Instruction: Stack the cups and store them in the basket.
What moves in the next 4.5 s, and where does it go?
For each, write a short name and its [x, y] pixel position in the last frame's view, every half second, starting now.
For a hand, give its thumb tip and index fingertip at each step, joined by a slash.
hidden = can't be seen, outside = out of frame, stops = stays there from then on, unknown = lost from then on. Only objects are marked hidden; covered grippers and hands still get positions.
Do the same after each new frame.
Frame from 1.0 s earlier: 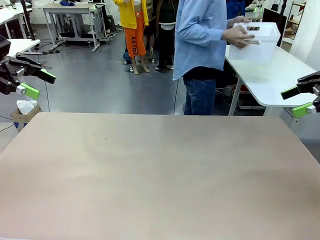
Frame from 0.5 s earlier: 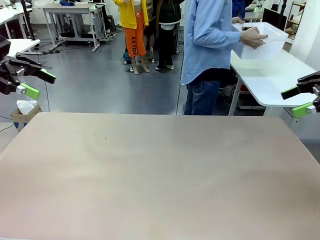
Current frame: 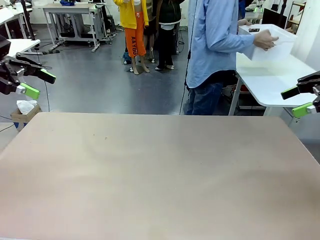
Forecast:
white plastic basket: [267, 43] [276, 49] [281, 57] [281, 59] [281, 62] stops
hand on the left: [250, 25]/[252, 24] [260, 32]/[262, 31] [264, 39]/[266, 39] [266, 41]/[267, 42] [266, 43]/[267, 44] outside outside outside outside outside
hand on the right: [270, 34]/[278, 38] [281, 42]/[289, 46] [286, 50]/[294, 54] [287, 53]/[295, 58] [287, 55]/[295, 60] [273, 58]/[278, 64] [253, 63]/[256, 70] [228, 76]/[229, 85] [212, 85]/[210, 94] [208, 87]/[206, 94]

